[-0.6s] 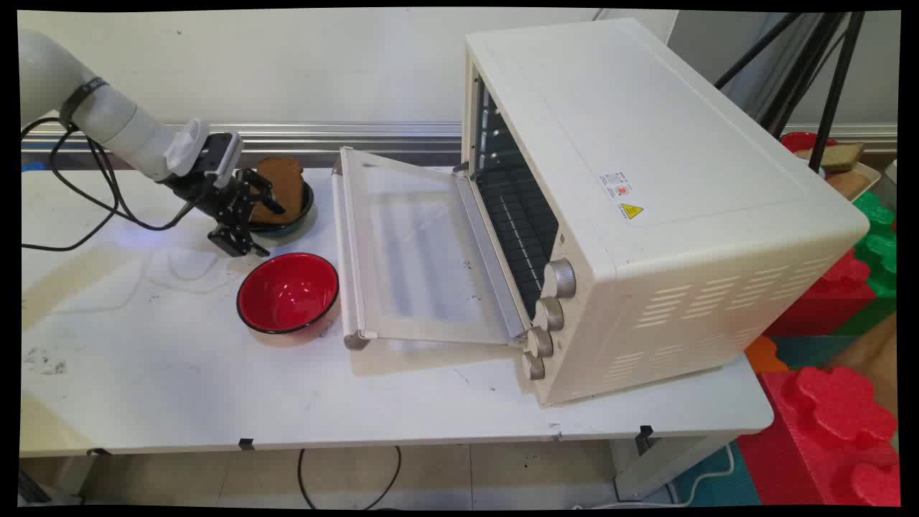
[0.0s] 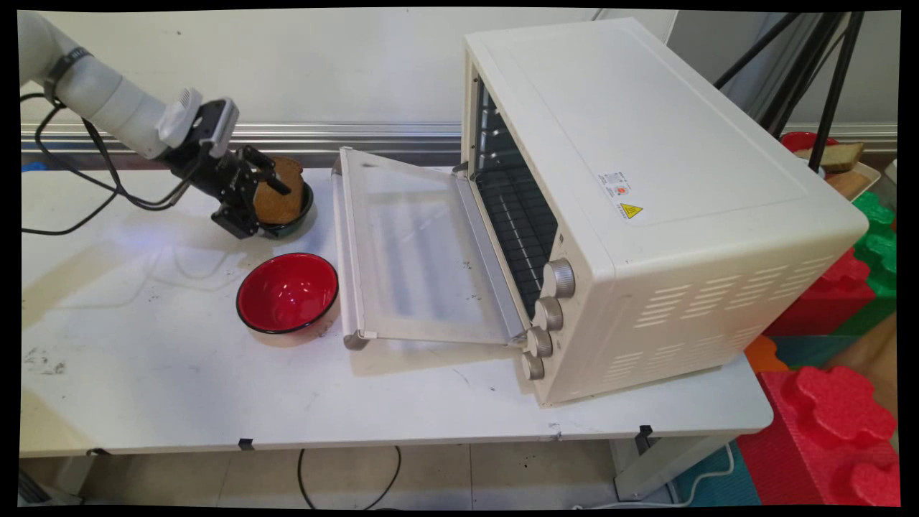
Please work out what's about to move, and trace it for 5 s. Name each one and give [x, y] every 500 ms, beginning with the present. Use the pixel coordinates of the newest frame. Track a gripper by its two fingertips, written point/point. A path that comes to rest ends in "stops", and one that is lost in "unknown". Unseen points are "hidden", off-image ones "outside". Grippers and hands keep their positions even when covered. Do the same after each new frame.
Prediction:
glass toaster oven door: [416, 247] [416, 247] [416, 247] [416, 247] [416, 247] [416, 247] [416, 247] [418, 245] [421, 237] [436, 218] [464, 200]
black robot gripper: [273, 234]/[289, 191] [277, 225]/[291, 182] [281, 217]/[293, 173] [296, 224]/[303, 182] [313, 238]/[318, 198] [329, 244]/[330, 213] [332, 233]/[332, 219] [339, 225]/[339, 216] [356, 214]/[356, 205] [387, 184]/[387, 177] [425, 161]/[425, 154]

